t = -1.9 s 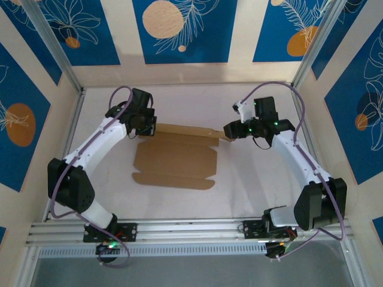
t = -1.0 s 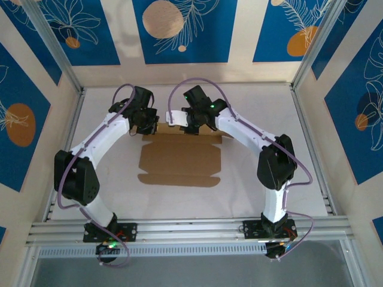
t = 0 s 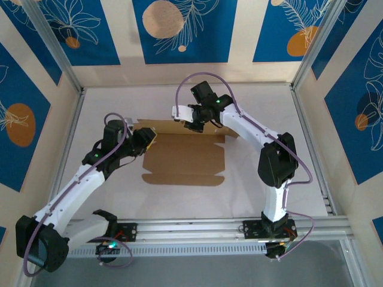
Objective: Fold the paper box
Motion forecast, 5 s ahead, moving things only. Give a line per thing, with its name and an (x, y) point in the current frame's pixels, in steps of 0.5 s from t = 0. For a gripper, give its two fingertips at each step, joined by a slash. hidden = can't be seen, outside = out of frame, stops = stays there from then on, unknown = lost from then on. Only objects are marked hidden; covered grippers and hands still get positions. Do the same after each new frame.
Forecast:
brown cardboard box: (185, 151) (187, 148) (188, 144) (189, 140) (184, 145) (179, 151) (175, 155) (173, 153) stops
robot's left gripper: (153, 138)/(155, 134) (159, 167)/(159, 167) (162, 168)/(162, 168) (163, 168)/(163, 168) (157, 168)/(157, 168) (147, 141)/(150, 134) (157, 123)/(158, 116) (159, 117)/(159, 117) stops
robot's right gripper: (185, 124)/(185, 124) (188, 122)/(188, 121) (189, 114)/(189, 113) (188, 106)/(188, 105) (183, 113)/(183, 112) (178, 117)/(177, 116) (174, 119)/(174, 119) (175, 118)/(175, 118) (176, 131)/(173, 123) (191, 116)/(197, 109) (219, 155)/(220, 155)

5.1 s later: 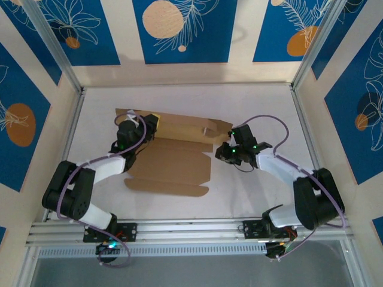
brown cardboard box: (171, 151) (177, 149) (178, 151) (178, 148) (182, 149) stops
robot's left gripper: (159, 116)/(159, 116) (159, 116)/(159, 116) (160, 117)/(160, 117) (160, 117)/(160, 117) (169, 120)/(169, 120) (169, 122)/(169, 122) (167, 121)/(167, 121) stops
robot's right gripper: (217, 155)/(219, 156) (216, 146)/(223, 152) (217, 140)/(223, 146) (216, 140)/(218, 142) (219, 138)/(221, 139) (221, 135)/(224, 137) (221, 135)/(223, 136) (213, 134)/(216, 137) (206, 132)/(210, 136) (203, 130)/(209, 134) (213, 131)/(220, 135)

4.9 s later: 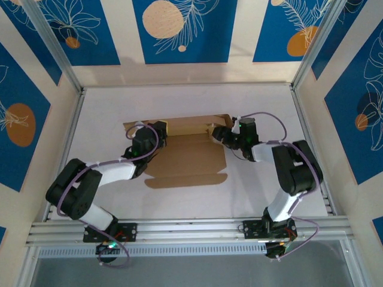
robot's right gripper: (212, 132)/(218, 136) (226, 127)/(231, 127) (242, 120)/(247, 120) (218, 135)/(223, 134) (214, 140)/(221, 136) (209, 151)/(214, 143) (212, 146)/(214, 142) (215, 141)/(219, 135) (219, 137)/(220, 135) (219, 136)/(223, 132) (224, 131)/(229, 127)

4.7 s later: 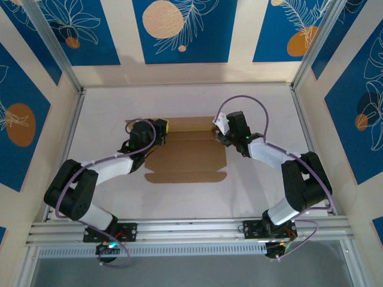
robot's left gripper: (168, 122)/(168, 122) (169, 121)/(169, 121) (172, 118)/(172, 118) (173, 118)/(173, 118) (175, 118)/(175, 118) (176, 118)/(176, 118) (175, 119)/(175, 118) (172, 118)/(172, 118) (170, 118)/(170, 118) (168, 118)/(168, 118) (164, 122)/(164, 122)
robot's right gripper: (222, 133)/(227, 129) (220, 136)/(225, 131) (216, 135)/(220, 130) (249, 115)/(253, 114) (225, 132)/(227, 129) (218, 145)/(222, 139) (216, 143)/(222, 135) (212, 138)/(218, 131) (210, 133)/(217, 127) (210, 126)/(214, 123) (210, 125)/(213, 123)

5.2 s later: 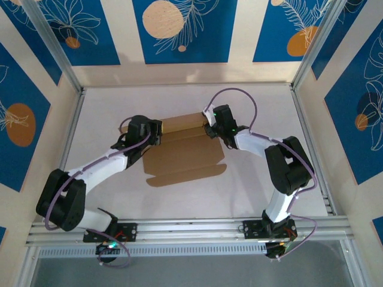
brown cardboard box: (179, 148) (184, 153) (187, 160) (197, 164) (203, 160) (208, 159) (209, 160) (207, 163) (208, 163) (210, 162) (212, 161)
robot's left gripper: (163, 124)/(163, 124) (164, 127)/(164, 125) (170, 135)/(173, 128) (167, 100)/(175, 95) (190, 130)/(195, 126) (195, 128)/(198, 123) (186, 112)/(191, 108) (189, 126)/(196, 127) (194, 134)/(202, 136) (198, 135)/(205, 138) (181, 131)/(191, 134)
robot's right gripper: (209, 124)/(212, 123) (209, 123)/(211, 122) (214, 130)/(216, 129) (216, 126)/(217, 125) (211, 123)/(213, 122) (210, 120)/(215, 117) (207, 126)/(222, 114) (217, 125)/(236, 117) (242, 100)/(248, 105) (213, 117)/(216, 119) (209, 111)/(218, 118)

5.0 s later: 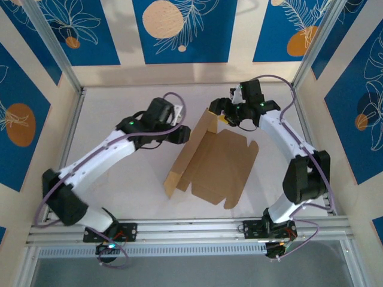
brown cardboard box: (212, 161) (212, 161) (209, 160) (210, 160) (212, 160) (212, 160) (212, 159) (211, 159) (208, 159) (205, 159) (202, 161)
robot's left gripper: (179, 132)/(189, 134) (160, 143)/(169, 145) (157, 144)/(166, 144) (159, 143)/(166, 137) (169, 149)/(175, 140) (168, 154)/(174, 144) (171, 155)/(177, 145) (175, 156)/(182, 146) (179, 149)/(184, 140) (181, 143)/(183, 138) (181, 137)/(182, 135)
robot's right gripper: (209, 111)/(219, 118) (190, 149)/(199, 155) (188, 143)/(189, 145) (190, 135)/(191, 135) (192, 136)/(192, 137) (192, 136)/(193, 137) (192, 136)/(192, 136) (190, 136)/(190, 137) (187, 135)/(188, 135) (188, 133)/(188, 133) (189, 130)/(191, 135)

